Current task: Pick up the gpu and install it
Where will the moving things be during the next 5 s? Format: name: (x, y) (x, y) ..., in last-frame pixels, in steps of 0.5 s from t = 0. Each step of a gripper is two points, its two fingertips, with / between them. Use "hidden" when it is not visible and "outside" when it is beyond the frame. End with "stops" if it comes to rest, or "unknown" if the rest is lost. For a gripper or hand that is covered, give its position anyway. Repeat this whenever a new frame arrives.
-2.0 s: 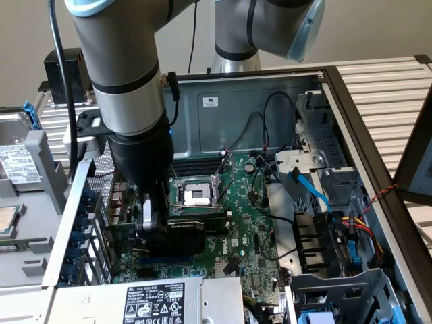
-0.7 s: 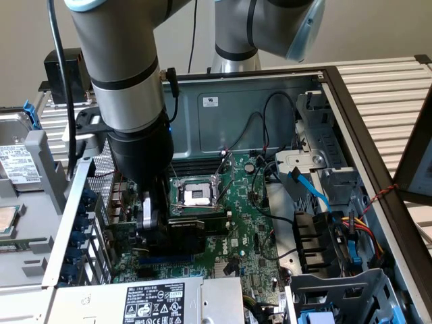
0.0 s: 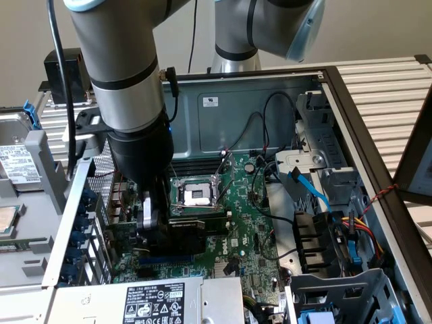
black graphics card: (158, 238) (158, 237) (158, 234) (160, 232) (162, 229) stops
black two-finger gripper: (154, 242)/(155, 234) (153, 240)/(155, 232) (154, 237)/(155, 229) (155, 233)/(157, 225) (158, 229)/(159, 222) (159, 226)/(161, 219) (159, 226)/(160, 219) stops

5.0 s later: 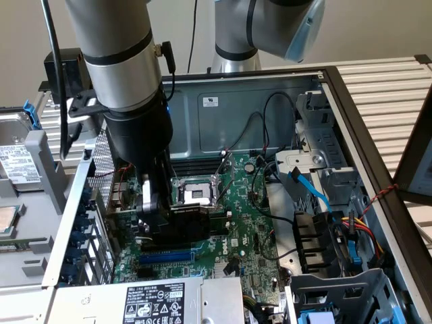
black two-finger gripper: (155, 227)/(157, 219) (154, 227)/(156, 220) (153, 228)/(155, 220) (152, 228)/(154, 221) (152, 229)/(153, 221) (151, 229)/(153, 222) (151, 230)/(152, 223) (150, 231)/(151, 224) stops

